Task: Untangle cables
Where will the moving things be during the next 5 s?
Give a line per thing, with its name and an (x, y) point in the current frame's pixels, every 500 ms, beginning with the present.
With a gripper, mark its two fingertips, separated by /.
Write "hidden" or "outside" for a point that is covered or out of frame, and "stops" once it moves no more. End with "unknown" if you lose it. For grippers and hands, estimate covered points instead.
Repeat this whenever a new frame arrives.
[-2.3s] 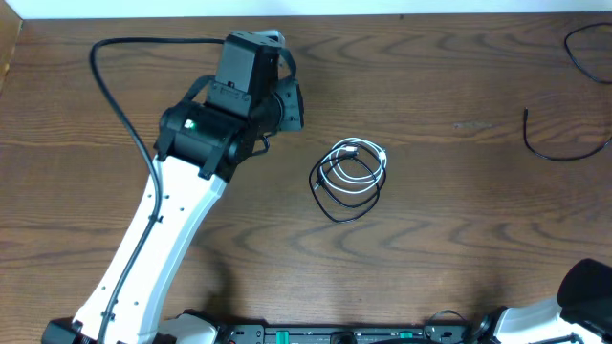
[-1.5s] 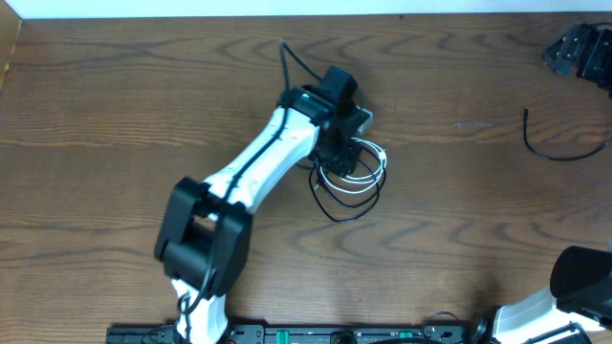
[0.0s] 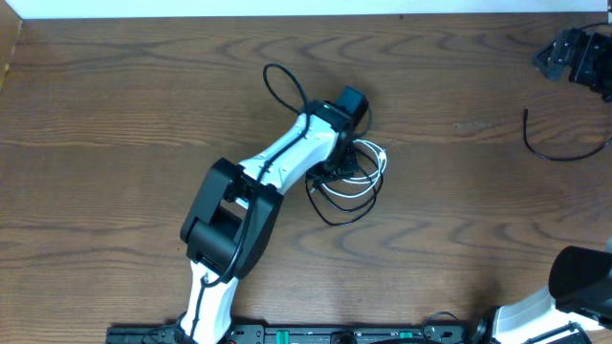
white cable: (354, 168) (354, 169) (355, 170) (355, 169) (342, 152) (318, 125) (295, 98) (265, 130) (281, 139) (303, 131) (380, 111)
robot's left gripper: (327, 181)/(341, 177) (320, 182)/(335, 176) (322, 197)/(336, 188) (335, 189)/(336, 188) (363, 117)/(365, 117) (310, 24)/(312, 24) outside outside outside outside (234, 35)/(241, 28)
robot's right gripper: (536, 57)/(585, 72) (534, 60)/(584, 75) (534, 59)/(584, 75) (534, 60)/(583, 75) (530, 59)/(579, 74) (457, 66)/(502, 69) (396, 97)/(428, 92) (363, 114)/(368, 83) (300, 128)/(293, 84) (279, 88)/(279, 88) (400, 31)/(400, 31)

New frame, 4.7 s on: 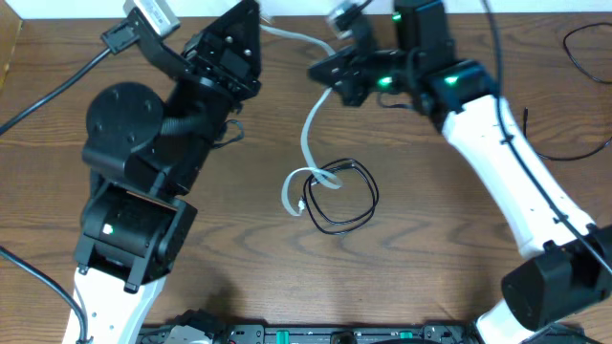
white cable: (310, 132) (426, 98) (509, 112) (583, 139) (596, 162) (604, 176) stops
black USB cable: (340, 195) (340, 195) (340, 195) (340, 195) (340, 195) (340, 195) (340, 195) (340, 195) (340, 194) (344, 188) (351, 131)
robot's left gripper: (249, 7)/(250, 5) (233, 54)/(253, 33) (235, 77)/(265, 51) (240, 86)/(272, 62) (245, 94)/(277, 71) (263, 98)/(298, 82) (301, 156)/(323, 156) (320, 162)/(343, 172) (328, 168)/(348, 183) (331, 167)/(332, 168) (335, 108)/(337, 109)
robot's right gripper: (314, 72)/(314, 72) (480, 17)/(480, 17) outside outside outside outside (575, 66)/(607, 99) (542, 65)/(579, 93) (537, 70)/(576, 95) (526, 75)/(565, 98) (487, 75)/(520, 90)

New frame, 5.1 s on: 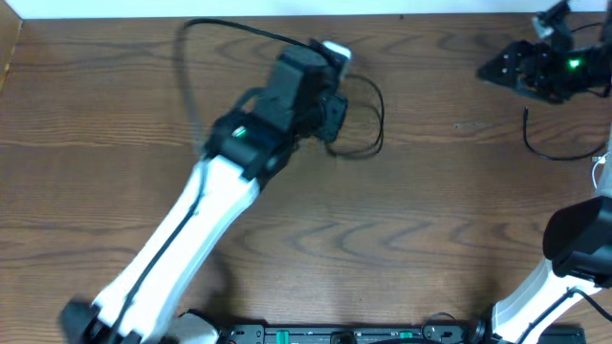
black USB cable: (352, 118) (320, 112) (295, 107) (295, 108) (308, 104) (446, 102) (550, 98) (562, 92) (550, 119) (546, 129) (546, 130)
robot's left gripper: (332, 95)/(334, 95) (289, 51)/(291, 51) (266, 30)/(267, 29) (272, 25)/(273, 24) (253, 60)/(256, 57) (223, 105)/(239, 92) (224, 106)/(241, 94) (228, 106)/(245, 94) (229, 106)/(245, 94) (217, 125)/(255, 99) (213, 133)/(258, 102)
robot's right gripper: (474, 73)/(504, 85) (411, 85)/(437, 78) (362, 102)/(368, 78) (302, 101)/(313, 84) (331, 82)/(331, 82) (461, 31)/(461, 31) outside outside (561, 46)/(606, 60) (546, 42)/(594, 55) (484, 72)/(539, 72)

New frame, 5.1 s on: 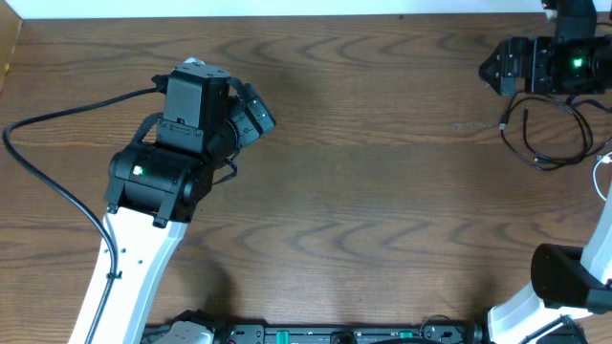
robot's left gripper: (213, 133)/(258, 102) (213, 133)/(258, 102) (213, 133)/(258, 102) (213, 133)/(258, 102) (213, 133)/(259, 103) (213, 133)/(259, 103) (213, 133)/(259, 103) (213, 133)/(259, 103) (213, 133)/(259, 103) (187, 135)/(239, 115) (159, 160)/(215, 158)
robot's right gripper: (480, 72)/(536, 72) (479, 72)/(534, 73) (468, 34)/(534, 24) (467, 68)/(535, 55) (460, 153)/(523, 143) (446, 187)/(502, 178) (439, 197)/(491, 189) stops

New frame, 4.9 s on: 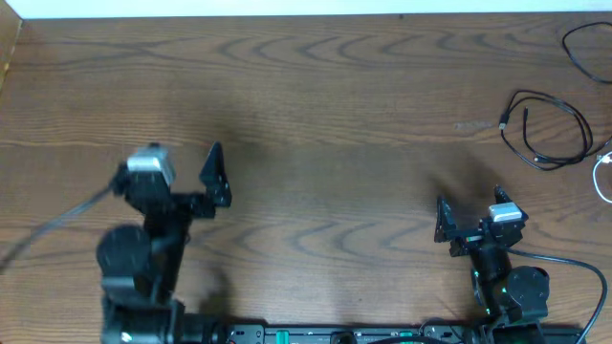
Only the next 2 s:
robot's left gripper: (161, 148)/(217, 146) (174, 190)/(224, 188) (176, 197)/(225, 194) stops

